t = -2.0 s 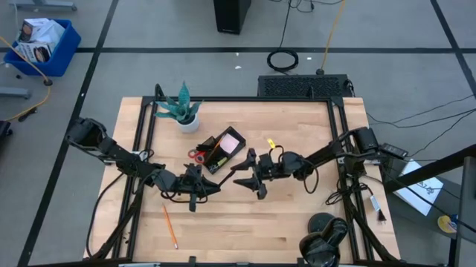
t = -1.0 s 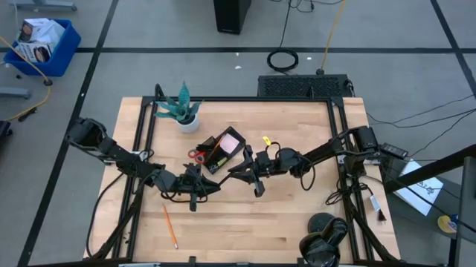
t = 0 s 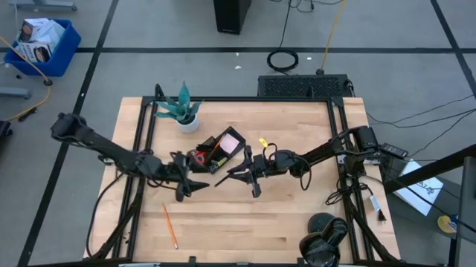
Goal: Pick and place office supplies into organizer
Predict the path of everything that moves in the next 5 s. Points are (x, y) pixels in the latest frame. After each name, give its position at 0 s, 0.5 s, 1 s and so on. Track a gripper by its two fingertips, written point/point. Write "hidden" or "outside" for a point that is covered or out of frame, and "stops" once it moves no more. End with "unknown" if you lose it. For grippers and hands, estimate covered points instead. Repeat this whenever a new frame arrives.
black pen: (225, 179) (222, 148) (219, 132) (217, 134) (216, 136) (214, 139) (212, 142) stops
robot's left gripper: (212, 171)/(210, 184) (194, 152)/(192, 166) (189, 148)/(187, 163) (189, 149)/(187, 164) (190, 149)/(188, 164) (190, 149)/(188, 164) (192, 153)/(190, 168) (191, 154)/(189, 169) (188, 152)/(187, 168) (188, 155)/(187, 171) (185, 178)/(177, 193)
robot's right gripper: (228, 175)/(227, 172) (216, 150)/(217, 147) (211, 131)/(212, 128) (209, 136)/(210, 134) (211, 141)/(212, 139) (213, 139)/(214, 137) (210, 146)/(212, 139) (218, 164)/(218, 153) (265, 177)/(264, 168) (286, 173)/(285, 164) (294, 158)/(295, 149)

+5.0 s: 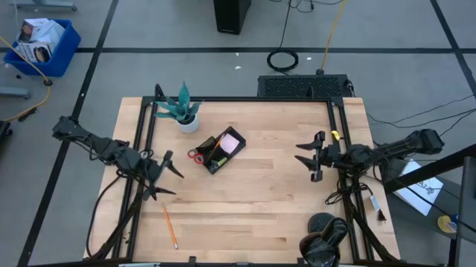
robot's left gripper: (185, 178)/(177, 193) (185, 190)/(176, 203) (180, 208)/(168, 219) (180, 218)/(168, 227) (177, 225)/(165, 237) (181, 227)/(171, 240) (175, 227)/(166, 237) (172, 227)/(165, 233) (173, 226)/(167, 231) (176, 228)/(170, 233) (177, 229)/(172, 232)
robot's right gripper: (294, 158)/(295, 149) (300, 138)/(304, 131) stops

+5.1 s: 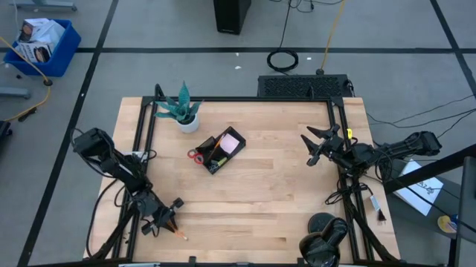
orange pencil: (170, 226) (175, 224) (180, 217) (184, 214) (189, 214) (198, 209) (208, 208) (212, 210) stops
robot's left gripper: (176, 229)/(173, 231) (180, 227)/(179, 228) (186, 218)/(186, 219) (190, 213)/(190, 215) (195, 213)/(194, 215) (206, 209)/(206, 210) (212, 199)/(212, 199) (210, 206)/(210, 208) (209, 212)/(209, 215) (204, 212)/(204, 215) (206, 209)/(207, 213)
robot's right gripper: (300, 137)/(305, 130) (300, 137)/(305, 130) (300, 137)/(305, 130) (300, 137)/(305, 130) (300, 137)/(305, 130) (302, 136)/(303, 132) (285, 157)/(286, 152) (258, 172)/(260, 164) (256, 170)/(258, 162) (256, 171)/(258, 163) (256, 175)/(258, 167)

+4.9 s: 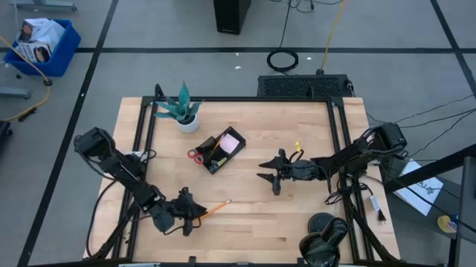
orange pencil: (212, 211) (212, 211) (212, 210) (212, 209) (214, 207) (219, 204) (223, 200) (226, 198) stops
robot's left gripper: (207, 209)/(207, 212) (207, 207)/(210, 217) (210, 204)/(212, 212) (210, 205)/(211, 209) (213, 207)/(213, 207) (219, 204)/(219, 205) (223, 199)/(223, 199) (226, 197)/(226, 197) stops
robot's right gripper: (256, 174)/(258, 166) (257, 177)/(259, 169) (257, 177)/(258, 169) (257, 177)/(258, 169) (256, 176)/(258, 168) (255, 177)/(257, 169) (253, 191)/(253, 184) (244, 195)/(244, 188) (239, 196)/(239, 189) (239, 194)/(239, 192) (239, 195)/(239, 194)

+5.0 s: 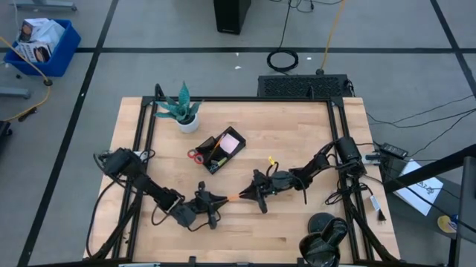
orange pencil: (227, 199) (226, 196) (223, 165) (227, 149) (227, 139) (223, 139) (221, 140) stops
robot's left gripper: (227, 197)/(228, 199) (209, 185)/(212, 197) (193, 173)/(195, 187) (177, 183)/(170, 197) (175, 176)/(169, 190) (176, 176)/(169, 190) (176, 177)/(170, 191) (178, 176)/(172, 190) stops
robot's right gripper: (239, 195)/(239, 194) (238, 193)/(238, 192) (241, 166)/(241, 165) (240, 146)/(240, 145) (237, 139)/(238, 138) (229, 136)/(230, 135) (226, 138)/(226, 137) (220, 145)/(220, 142) (215, 143)/(213, 133) (224, 143)/(225, 135) (236, 134)/(240, 126)

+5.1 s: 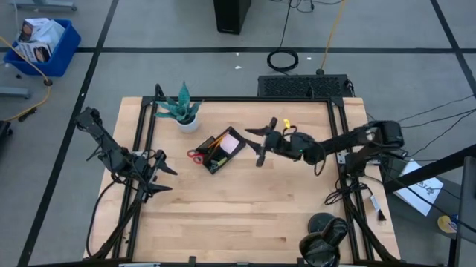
robot's left gripper: (179, 175)/(173, 189) (177, 173)/(171, 188) (177, 174)/(171, 188) (177, 174)/(171, 189) (177, 174)/(171, 189) (178, 169)/(173, 184) (182, 171)/(179, 184) (182, 175)/(179, 189) (188, 171)/(185, 184) (190, 162)/(187, 175) (188, 157)/(186, 170)
robot's right gripper: (241, 136)/(244, 128) (228, 139)/(230, 132) (228, 135)/(230, 129) (228, 133)/(230, 127) (220, 135)/(221, 128) (227, 133)/(228, 126) (260, 154)/(260, 147) (276, 162)/(276, 154) (286, 163)/(286, 155) (294, 161)/(294, 153) (300, 161)/(299, 153)

